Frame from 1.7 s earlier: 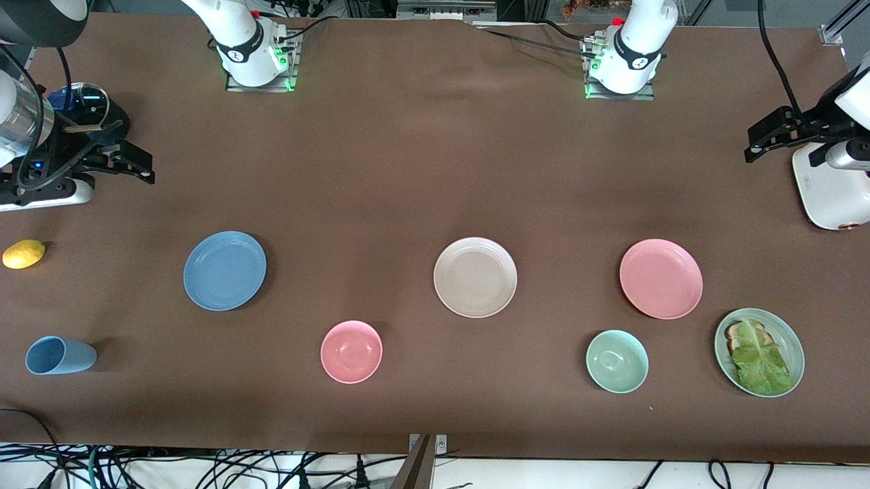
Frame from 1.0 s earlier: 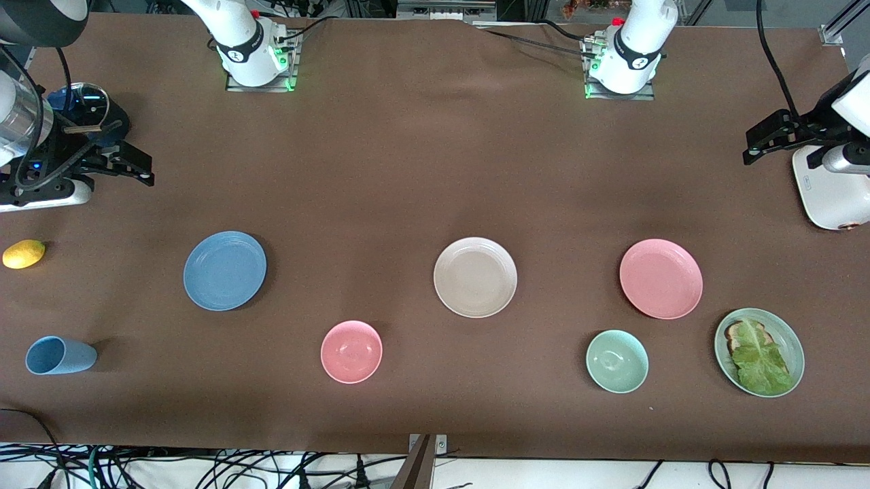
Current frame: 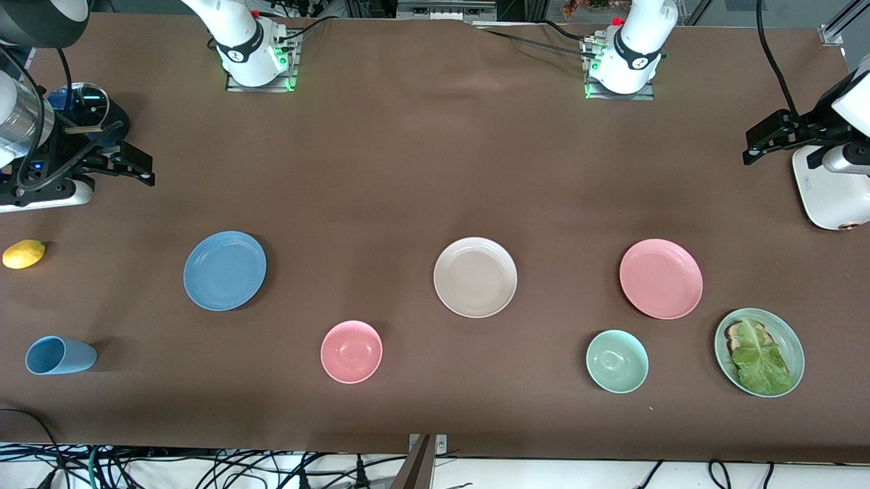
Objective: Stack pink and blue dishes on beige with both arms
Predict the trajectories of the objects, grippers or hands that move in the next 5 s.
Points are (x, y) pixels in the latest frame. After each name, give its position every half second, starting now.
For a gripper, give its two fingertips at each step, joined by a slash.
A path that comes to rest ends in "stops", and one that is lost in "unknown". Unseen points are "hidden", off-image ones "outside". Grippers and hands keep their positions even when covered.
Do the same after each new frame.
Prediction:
robot's left gripper: (747, 159)/(806, 162) (747, 159)/(806, 163) (746, 162)/(805, 166) (742, 165)/(801, 169) (741, 166)/(799, 170) (737, 170)/(795, 174) (745, 174)/(802, 177) (715, 214)/(764, 213) (695, 241)/(738, 238) (716, 259)/(756, 258) (694, 267)/(730, 267)

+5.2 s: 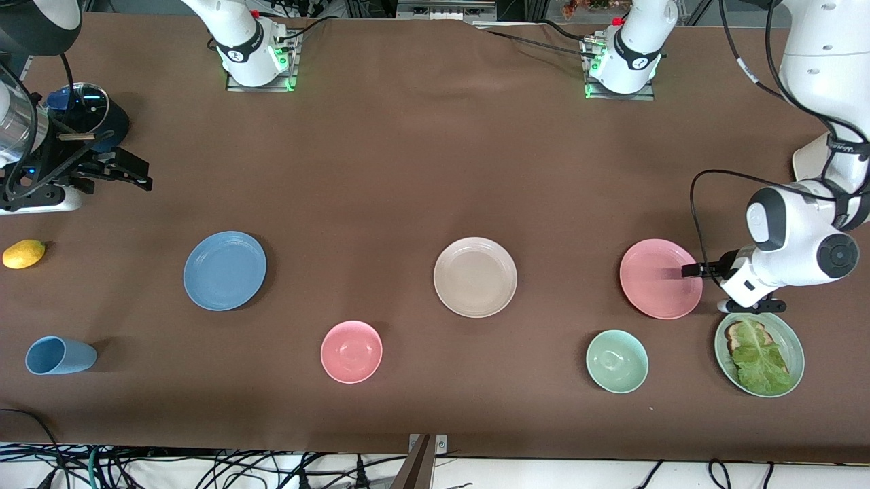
pink plate: (661, 278) (661, 278) (657, 281) (637, 280) (595, 272) (552, 264) (501, 271) (477, 272) (473, 274) stops
robot's left gripper: (685, 273)/(719, 273) (682, 274)/(703, 273) (691, 281)/(696, 281) (692, 275)/(694, 276) (672, 264)/(674, 264) (597, 255)/(599, 255) (535, 262)/(537, 262) (511, 261)/(513, 260) (507, 263)/(514, 262) (506, 273)/(537, 268) (538, 281)/(573, 272)

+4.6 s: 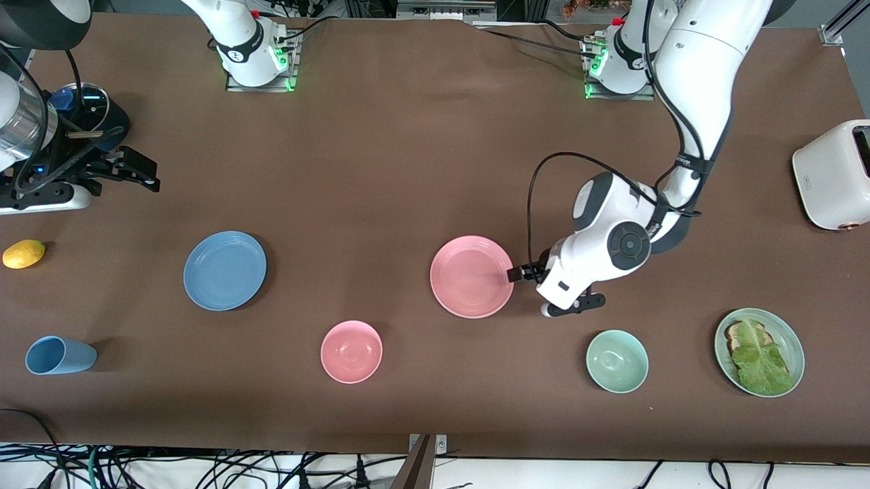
robot's left gripper: (512, 275)/(547, 269) (547, 280)/(583, 272) (606, 273)/(643, 269) (667, 263)/(707, 262) (697, 244)/(742, 243) (714, 204)/(766, 204) (722, 181)/(778, 181) (718, 170)/(775, 171) (717, 166)/(773, 167) (720, 174)/(776, 174) (722, 179)/(777, 180)
robot's right gripper: (102, 190)/(155, 187) (106, 191)/(160, 187) (107, 192)/(160, 187) (124, 189)/(178, 183) (134, 185)/(190, 179) (114, 187)/(170, 183) (97, 191)/(154, 187) (86, 213)/(143, 211) (90, 219)/(146, 220) (94, 207)/(149, 208) (104, 183)/(163, 181)

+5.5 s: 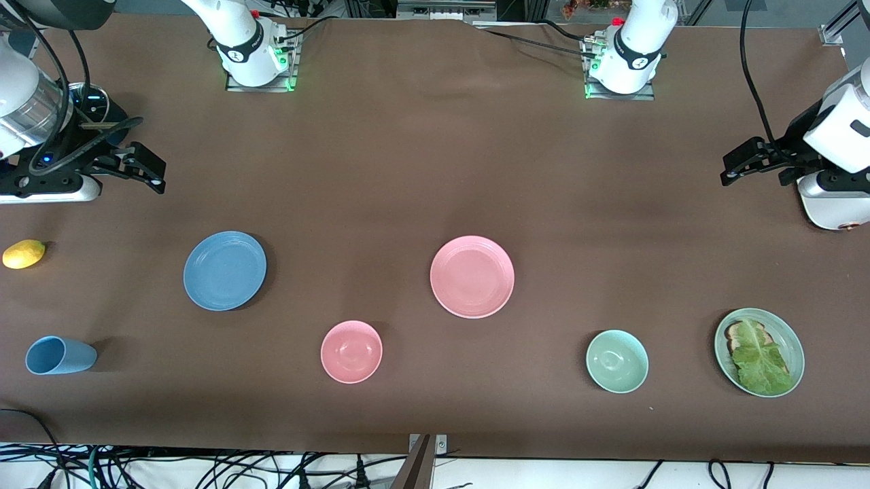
robot's right gripper: (102, 190)/(159, 189) (99, 191)/(155, 191) (96, 193)/(150, 192) (104, 206)/(156, 205) (131, 230)/(177, 229) (169, 244)/(212, 241) (207, 268)/(248, 264) (238, 275)/(273, 273) (251, 272)/(282, 270) (257, 269)/(280, 267) (250, 270)/(272, 267)

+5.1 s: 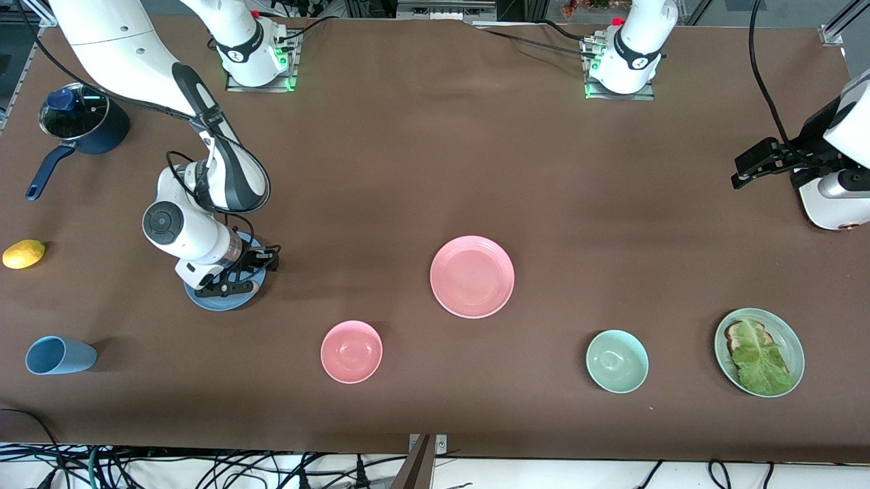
blue plate: (224, 270) (224, 271) (225, 274) (238, 277) (299, 256) (361, 235) (415, 221) (458, 222) (449, 241) (424, 251) (365, 253)
robot's right gripper: (251, 269)/(272, 267) (259, 269)/(268, 268) (258, 272)/(264, 271) (264, 267)/(266, 267) (313, 250)/(315, 250) (392, 218)/(394, 217) (457, 214)/(459, 214) (493, 210)/(495, 210) (482, 227)/(484, 226) (461, 236)/(462, 235) (403, 237)/(404, 237)

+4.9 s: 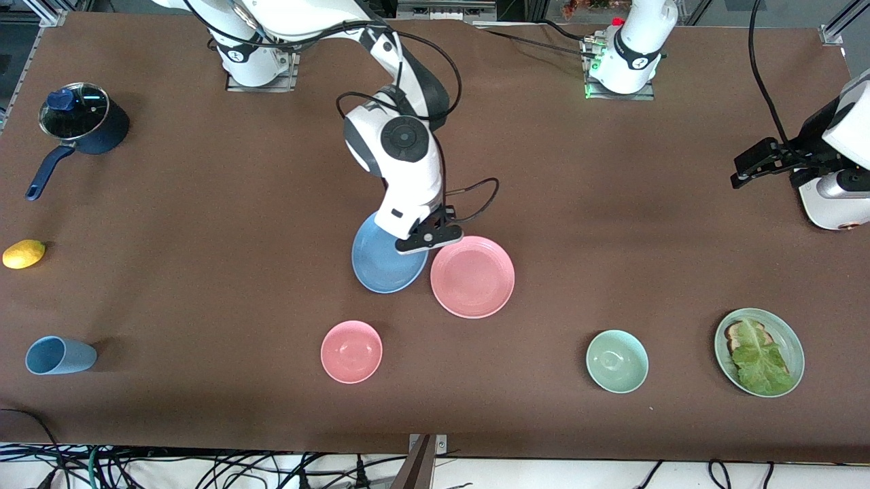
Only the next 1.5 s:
blue plate: (390, 251) (302, 256) (251, 266) (242, 276)
robot's right gripper: (426, 236)/(428, 236) (335, 239)/(337, 239) (275, 255)/(277, 255) (274, 270)/(275, 270)

